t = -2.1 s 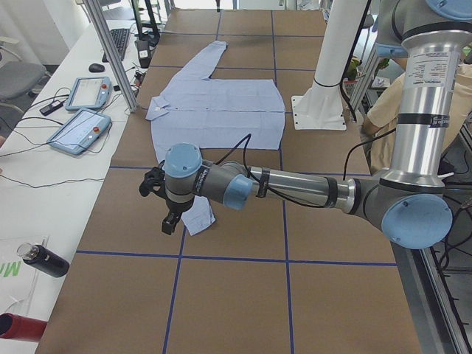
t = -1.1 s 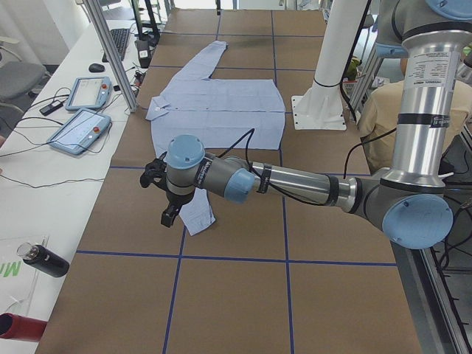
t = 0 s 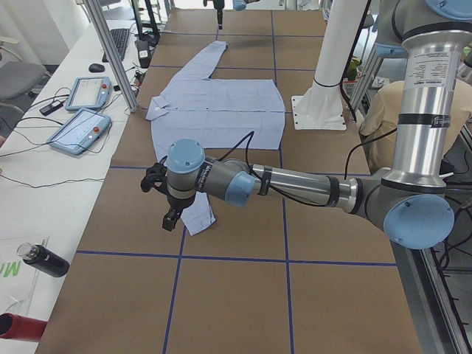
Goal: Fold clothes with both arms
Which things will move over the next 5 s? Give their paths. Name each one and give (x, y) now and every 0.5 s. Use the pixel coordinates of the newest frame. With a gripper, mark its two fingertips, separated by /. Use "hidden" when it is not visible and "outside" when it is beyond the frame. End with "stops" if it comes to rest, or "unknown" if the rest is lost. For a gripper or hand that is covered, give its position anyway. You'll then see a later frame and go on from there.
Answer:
robot's right gripper: (221, 30)/(222, 25) (219, 38)/(223, 34) (220, 40)/(225, 36) (222, 43)/(226, 38) (223, 45)/(228, 40) (224, 46)/(228, 41) (225, 45)/(227, 43) (225, 44)/(225, 44) (217, 40)/(218, 40) (201, 43)/(202, 43) (196, 70)/(196, 70)

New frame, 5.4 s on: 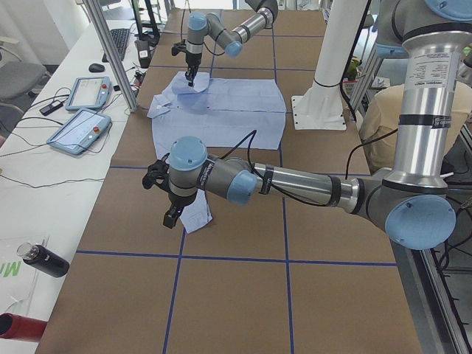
robot's left gripper: (172, 223)/(187, 201) (172, 223)/(186, 200) (172, 222)/(186, 200) (172, 224)/(187, 201) (170, 221)/(186, 200) (176, 222)/(187, 200) (181, 228)/(187, 207) (190, 225)/(191, 206) (198, 232)/(198, 216) (203, 229)/(203, 214) (206, 226)/(205, 214)
robot's right gripper: (191, 86)/(191, 86) (189, 96)/(189, 96) (189, 101)/(189, 100) (188, 104)/(189, 101) (182, 102)/(189, 95) (183, 94)/(192, 88) (192, 86)/(200, 82) (194, 85)/(202, 80) stops

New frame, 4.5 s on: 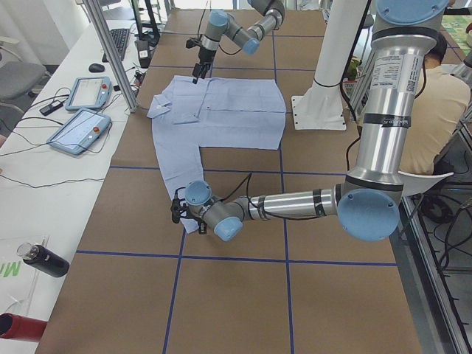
light blue long-sleeved shirt: (210, 124) (210, 124) (210, 123) (211, 121) (213, 117) (214, 114) (216, 112) stops
robot's left gripper: (204, 229)/(204, 214) (206, 226)/(206, 214) (206, 217)/(206, 215) (200, 182)/(200, 181) (180, 124)/(180, 124) (181, 83)/(181, 82) (194, 71)/(194, 70) (197, 67)/(197, 66) (203, 65)/(203, 64) (204, 62)/(204, 61) (202, 65)/(201, 51)
robot's right gripper: (194, 83)/(202, 79) (195, 83)/(202, 79) (195, 83)/(202, 78) (198, 77)/(205, 73) (196, 69)/(203, 65) (195, 53)/(202, 49) (201, 49)/(208, 44) (202, 48)/(208, 44) (202, 48)/(209, 44) (207, 47)/(214, 42) (212, 45)/(218, 40)

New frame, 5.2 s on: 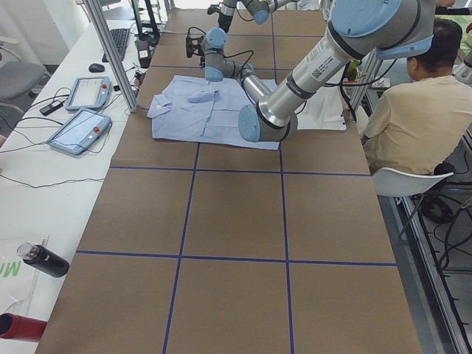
robot's left gripper: (201, 65)/(200, 49) (201, 75)/(201, 59) (197, 83)/(200, 67) (198, 85)/(200, 69) (198, 86)/(201, 70) (198, 89)/(201, 73) (198, 89)/(201, 73) (199, 89)/(201, 72) (199, 89)/(202, 73) (219, 102)/(219, 86) (259, 121)/(255, 105)
robot's right gripper: (215, 46)/(222, 41) (231, 62)/(238, 58) (254, 75)/(263, 72) (263, 77)/(272, 73) (264, 80)/(272, 78) (264, 81)/(272, 78) (267, 81)/(275, 78) (268, 81)/(273, 79) (271, 79)/(272, 79) (272, 77)/(273, 77) (271, 75)/(271, 75)

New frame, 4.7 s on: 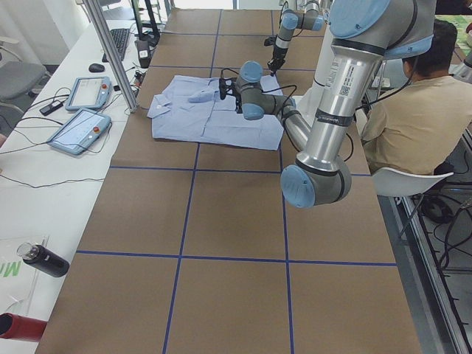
robot's left gripper: (233, 108)/(232, 91) (268, 128)/(263, 112) (281, 143)/(275, 129) (281, 149)/(275, 137) (282, 151)/(276, 139) (282, 152)/(276, 141) (281, 153)/(275, 141) (280, 151)/(275, 140) (278, 149)/(274, 141) (274, 144)/(274, 144) (278, 135)/(278, 135)

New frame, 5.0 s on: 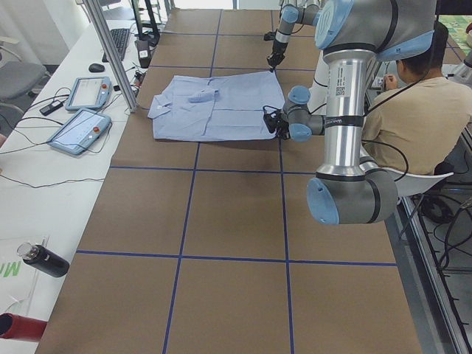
light blue long-sleeved shirt: (220, 108) (227, 107) (234, 106) (232, 107) (227, 108) (222, 109) (219, 110) (215, 111) (212, 112) stops
robot's left gripper: (277, 136)/(277, 136) (295, 123)/(295, 123) (303, 112)/(303, 112) (288, 109)/(288, 109) (272, 111)/(272, 111) (253, 113)/(253, 113) (228, 120)/(228, 120) (204, 130)/(204, 130) (195, 138)/(195, 138) (189, 141)/(189, 141) (185, 146)/(183, 141)
robot's right gripper: (271, 72)/(272, 72) (279, 65)/(279, 65) (283, 57)/(283, 57) (271, 49)/(271, 49) (256, 47)/(256, 47) (240, 50)/(241, 50) (227, 55)/(227, 55) (210, 63)/(210, 63) (201, 68)/(201, 68) (196, 73)/(196, 73) (192, 75)/(192, 75)

